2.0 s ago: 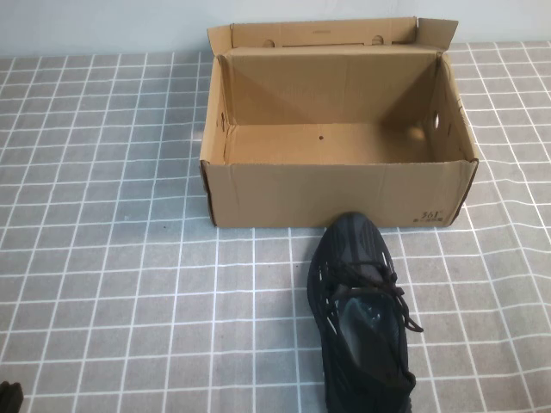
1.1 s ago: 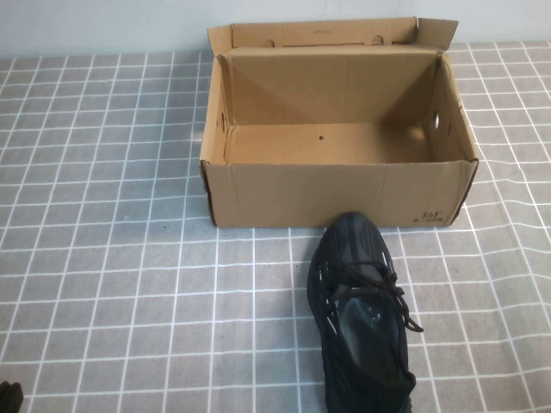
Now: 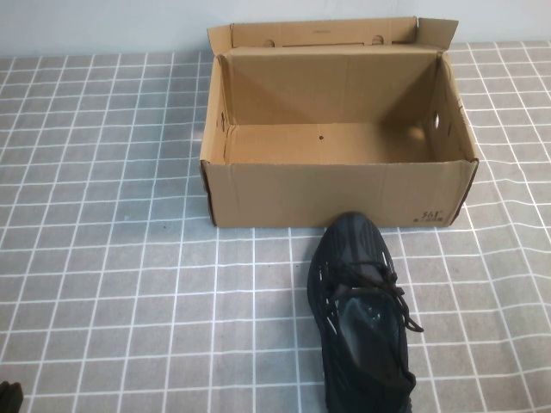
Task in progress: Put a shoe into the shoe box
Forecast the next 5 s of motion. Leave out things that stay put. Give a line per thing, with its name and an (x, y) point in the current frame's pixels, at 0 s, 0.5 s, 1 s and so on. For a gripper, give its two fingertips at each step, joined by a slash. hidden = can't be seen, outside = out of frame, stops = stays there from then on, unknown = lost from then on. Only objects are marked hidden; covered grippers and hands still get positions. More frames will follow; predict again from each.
black sneaker: (362, 320) (362, 320) (362, 320) (362, 320) (362, 320) (362, 320) (362, 320) (362, 320) (373, 331) (403, 342) (410, 341)
robot's right gripper: outside outside outside (528, 301)/(528, 301) (380, 322)/(382, 318) (366, 310)/(375, 272) (360, 303)/(366, 265) (361, 303)/(364, 283) (372, 292)/(373, 290) (419, 284)/(420, 281) (414, 278)/(415, 276)

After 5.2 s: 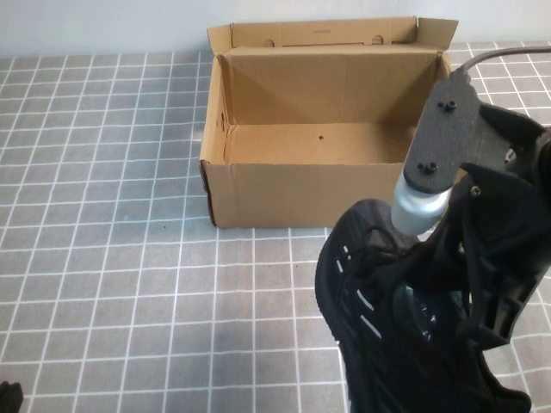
black sneaker: (406, 337) (365, 290) (329, 227) (293, 178) (288, 155) (295, 146) (297, 143) (305, 137) (318, 129) (331, 121) (339, 135)
robot's left gripper: (8, 393)/(8, 393) outside outside (103, 175)/(103, 175) (270, 138)/(270, 138) (264, 115)/(319, 175) (245, 117)/(300, 161) (249, 134)/(292, 166) (272, 153)/(292, 175) (275, 161)/(282, 168) (273, 164)/(276, 168)
robot's right gripper: (414, 279)/(415, 276) (384, 219)/(385, 217) (341, 136)/(343, 135) (301, 109)/(303, 108) (295, 89)/(297, 88) (309, 81)/(311, 80) (306, 82)/(307, 81) (305, 85)/(307, 84) (304, 93)/(306, 92) (301, 96)/(302, 95) (284, 97)/(296, 90)

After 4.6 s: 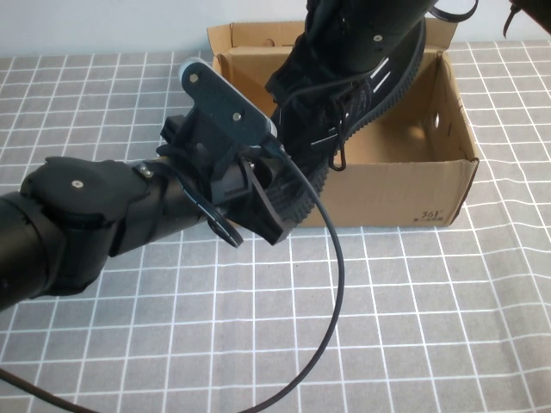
black sneaker: (332, 120) (341, 139) (349, 158) (351, 111) (349, 77) (337, 88) (330, 108) (338, 113) stops
robot's left gripper: (274, 160)/(280, 166) (273, 170)/(275, 172) (279, 161)/(281, 163) (297, 98)/(299, 100) (297, 35)/(299, 37) (297, 69)/(298, 71) (294, 78)/(295, 80) (311, 94)/(312, 96) (306, 85)/(307, 86) (307, 89)/(308, 90) (301, 83)/(302, 84)
robot's right gripper: (301, 96)/(302, 95) (278, 94)/(295, 85) (318, 39)/(333, 29) (429, 10)/(430, 9) outside outside outside outside outside outside outside

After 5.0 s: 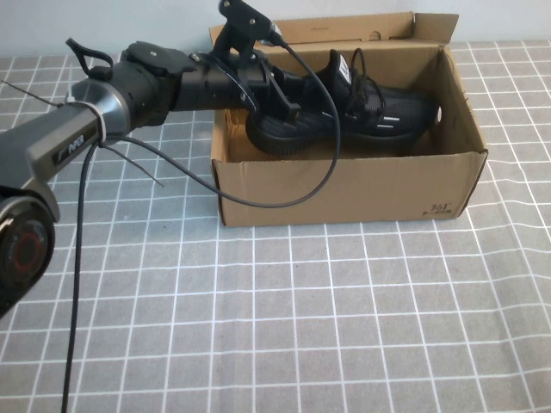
black sneaker: (340, 115) (342, 123) (338, 136) stops
robot's left gripper: (301, 83)/(302, 84) (306, 91)/(307, 92) (293, 74)/(314, 90) (279, 14)/(288, 20) outside (134, 35)/(134, 35) (209, 90)/(209, 90) (260, 81)/(260, 81) (293, 93)/(299, 95) (274, 101)/(291, 109) (274, 111)/(292, 120)

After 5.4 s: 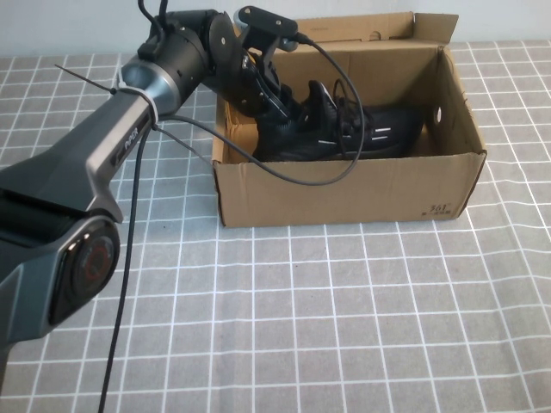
black sneaker: (339, 134) (339, 135) (345, 131) (344, 130) (344, 130) (344, 130) (344, 130) (344, 130) (343, 128) (339, 123) (337, 125)
robot's left gripper: (279, 112)/(288, 117) (298, 118)/(298, 118) (311, 90)/(311, 90) (325, 77)/(325, 77) (299, 67)/(309, 72) (271, 86)/(290, 90) (266, 109)/(284, 114) (271, 107)/(286, 110) (282, 99)/(282, 99) (287, 75)/(287, 75) (273, 74)/(300, 85)

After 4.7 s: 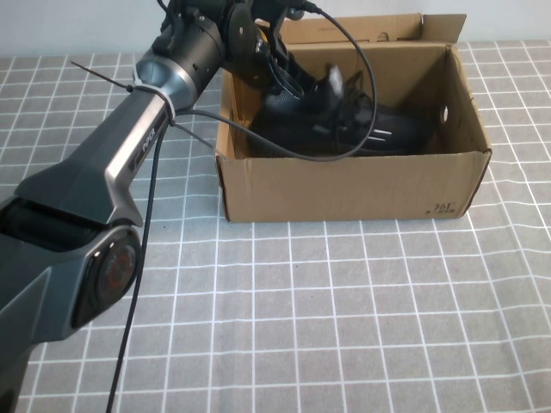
robot's left gripper: (286, 77)/(288, 78) (259, 67)/(291, 80) outside outside (62, 166)/(62, 166) (95, 313)/(95, 313) (100, 361)/(100, 361) (100, 364)/(100, 364) stops

